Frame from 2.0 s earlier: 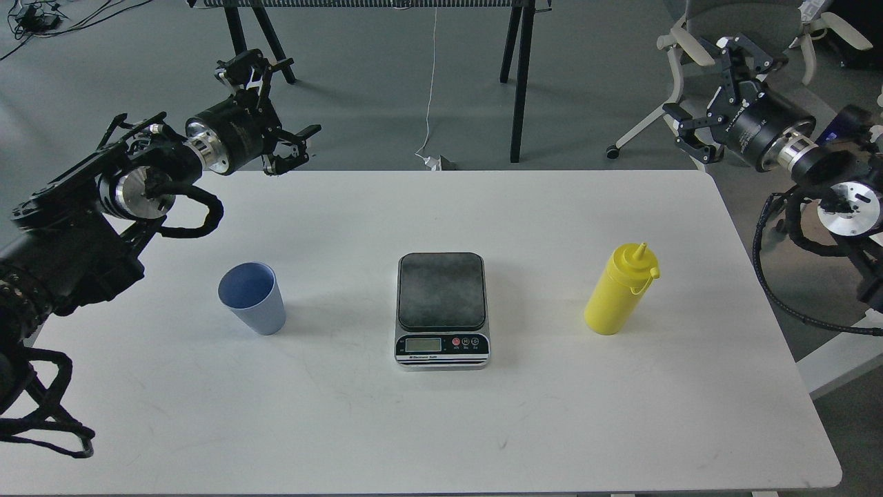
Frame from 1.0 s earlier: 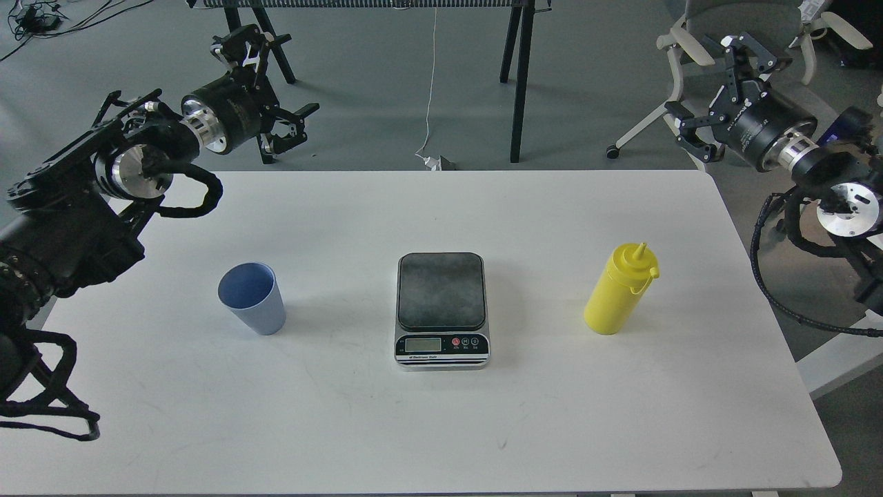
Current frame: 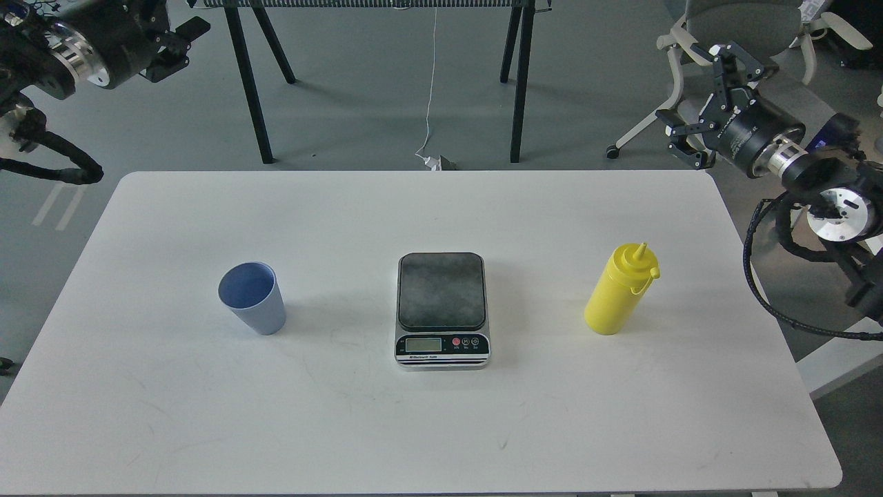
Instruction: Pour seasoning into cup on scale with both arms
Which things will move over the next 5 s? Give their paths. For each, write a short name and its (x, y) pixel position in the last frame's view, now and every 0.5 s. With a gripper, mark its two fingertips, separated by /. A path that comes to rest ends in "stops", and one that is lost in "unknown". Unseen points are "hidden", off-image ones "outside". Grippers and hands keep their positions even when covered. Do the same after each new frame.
robot's left gripper: outside/(206, 19) (287, 55)/(250, 75) (289, 208)/(248, 187) (240, 256)/(202, 222) (241, 260)/(203, 226) (273, 273)/(238, 239) (281, 252)/(244, 219) (281, 194)/(241, 174) (287, 182)/(245, 158) (276, 212)/(235, 185) (258, 250)/(220, 218)
robot's right gripper: (698, 45)/(664, 106) (697, 55)/(663, 115) (698, 63)/(664, 122) (697, 69)/(664, 128) (696, 76)/(664, 133) (697, 80)/(664, 138) (697, 87)/(665, 144) (697, 87)/(665, 144) (697, 92)/(665, 148) stops

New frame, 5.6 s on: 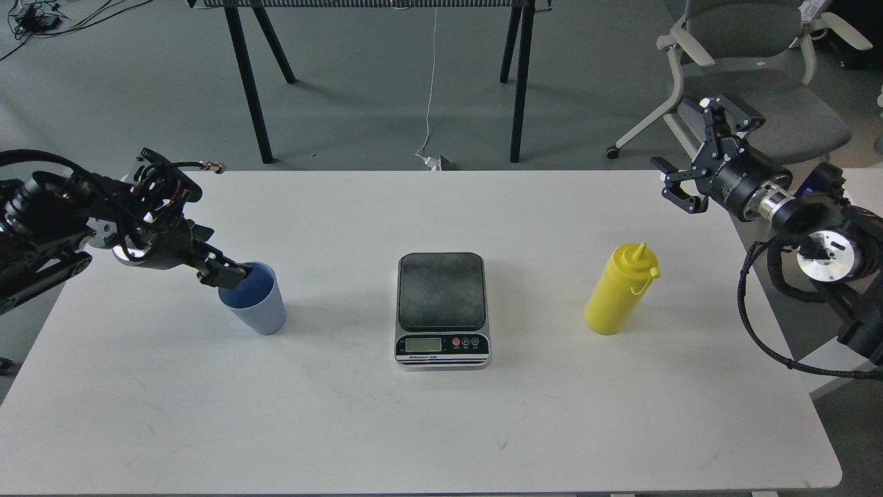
robot's left gripper: (250, 276)/(215, 241) (246, 293)/(214, 255) (249, 289)/(222, 257) (254, 288)/(231, 259) (256, 288)/(237, 264) (263, 287)/(249, 267) (260, 284)/(250, 271) (256, 286)/(250, 277) (251, 284)/(249, 282) (246, 287)/(246, 287) (246, 272)/(245, 272)
robot's right gripper: (689, 98)/(657, 154) (690, 104)/(659, 159) (691, 106)/(660, 160) (693, 108)/(662, 163) (693, 112)/(662, 166) stops

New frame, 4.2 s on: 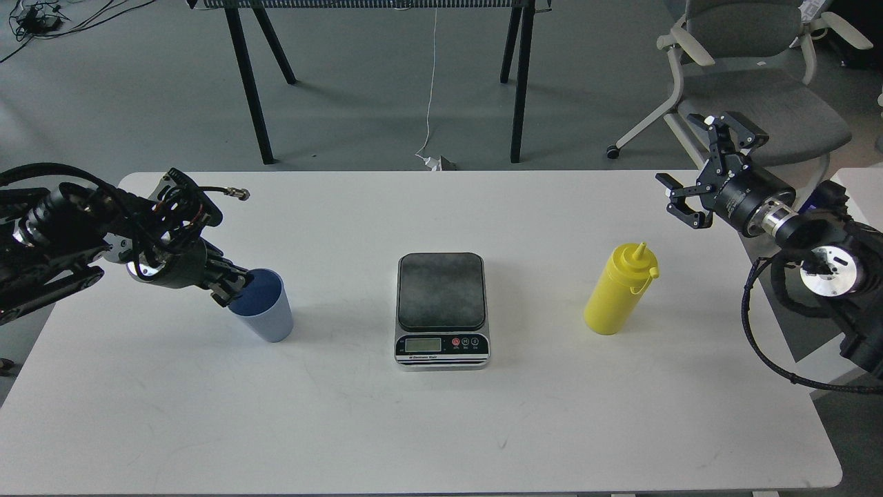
blue plastic cup: (261, 305) (258, 302) (259, 286) (259, 271) (282, 260) (325, 250) (381, 250) (427, 262) (449, 268) (451, 275) (453, 280)
robot's left gripper: (247, 287)/(246, 286) (246, 283)/(245, 283) (243, 272)/(242, 271) (242, 259)/(242, 259) (266, 242)/(266, 241) (316, 230)/(316, 229) (369, 221)/(368, 220) (426, 242)/(426, 241) (451, 246)/(451, 245) (448, 254)/(448, 253) (454, 258)/(454, 256)
robot's right gripper: (694, 116)/(663, 170) (693, 116)/(662, 170) (692, 117)/(661, 171) (692, 117)/(661, 171) (691, 117)/(660, 171) (686, 116)/(656, 170) (684, 121)/(655, 175) (685, 123)/(655, 176) (685, 127)/(656, 180) (685, 131)/(656, 184) (687, 138)/(657, 190)

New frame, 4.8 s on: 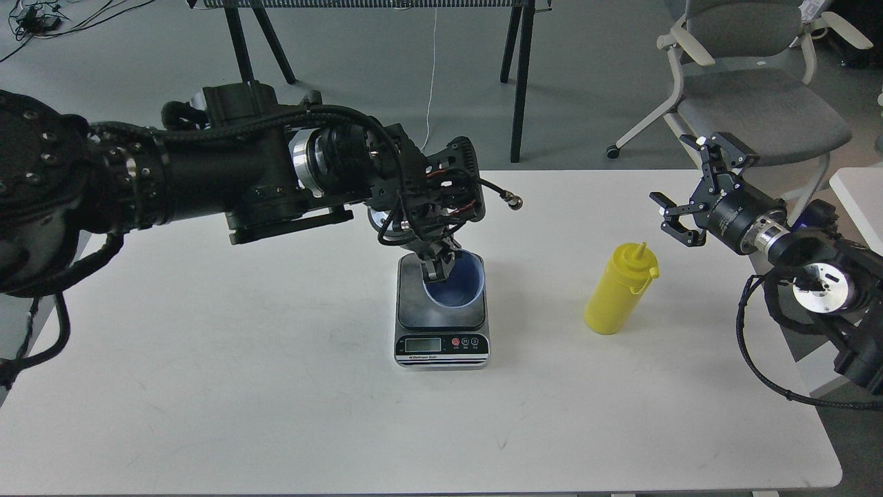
robot's left gripper: (453, 260)/(453, 258) (444, 260)/(444, 256) (448, 262)/(447, 255) (449, 256)/(446, 241) (455, 247)/(451, 226) (467, 215)/(457, 190) (470, 114)/(442, 99) outside outside/(336, 15) outside/(314, 13) outside/(324, 35)
robot's right gripper: (686, 136)/(657, 188) (687, 141)/(658, 193) (688, 141)/(658, 193) (687, 143)/(658, 195) (687, 144)/(658, 196) (691, 128)/(658, 180) (710, 93)/(672, 147) (792, 61)/(735, 119) (804, 178)/(753, 233) (824, 247)/(777, 300) (744, 291)/(703, 339)

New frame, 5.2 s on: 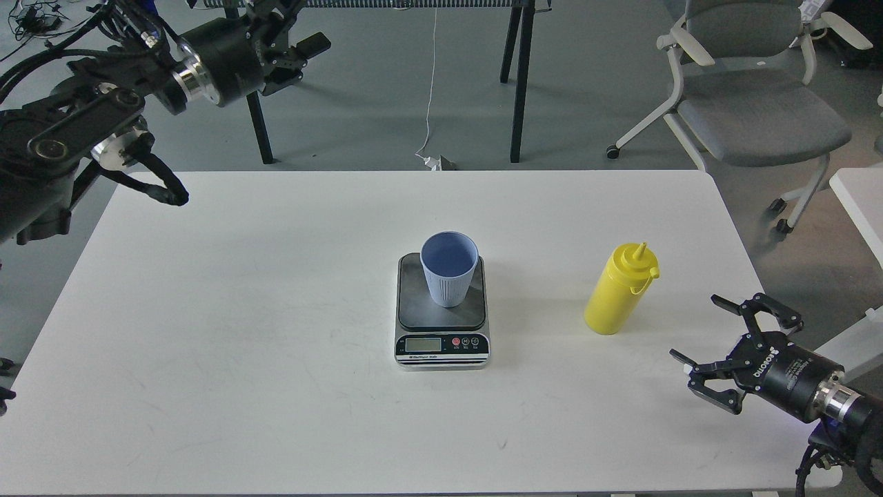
robot's left gripper: outside/(327, 39) outside/(327, 49) (338, 6)/(331, 60) (345, 40)/(334, 88) (347, 58)/(333, 103) (348, 70)/(333, 113) (349, 72)/(333, 114) (349, 72)/(333, 114) (349, 71)/(334, 113) (350, 77)/(334, 119) (356, 79)/(341, 121)
robot's right gripper: (716, 298)/(677, 347) (690, 286)/(651, 335) (705, 277)/(665, 326) (735, 308)/(696, 354) (697, 297)/(657, 343) (690, 282)/(646, 324) (678, 278)/(633, 318) (681, 272)/(634, 310) (662, 270)/(616, 308) (667, 258)/(620, 295) (650, 266)/(605, 302)

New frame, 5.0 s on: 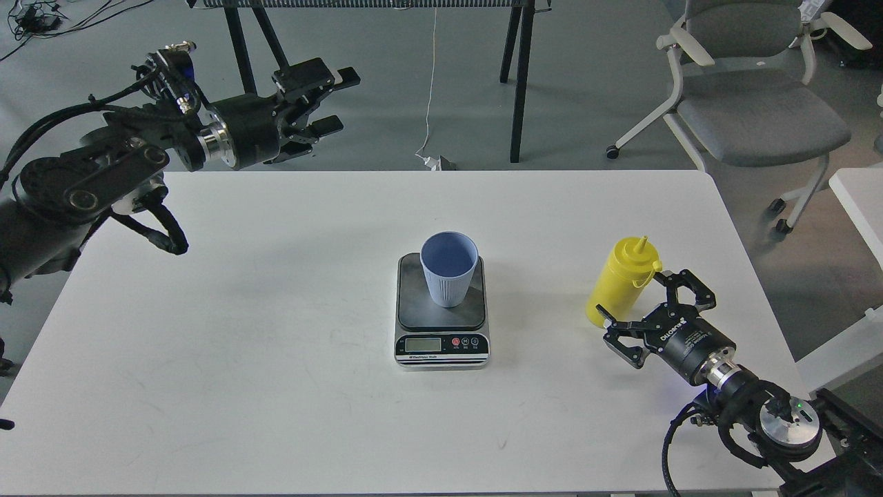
yellow squeeze bottle: (622, 282) (621, 280) (621, 279) (615, 278) (613, 269) (619, 215) (599, 145) (561, 123) (521, 130) (489, 144) (470, 151)
robot's left gripper: (357, 79)/(341, 121) (357, 83)/(342, 125) (356, 90)/(340, 131) (356, 91)/(340, 132) (355, 92)/(340, 133) (356, 87)/(341, 129) (361, 63)/(349, 108) stops
robot's right gripper: (649, 266)/(604, 302) (646, 263)/(601, 298) (644, 259)/(600, 293) (623, 264)/(595, 285) (609, 272)/(603, 277) (620, 215)/(613, 221) (604, 123)/(599, 132) (560, 109)/(559, 118) (530, 118)/(533, 125) (475, 142)/(482, 147) (464, 140)/(471, 143)

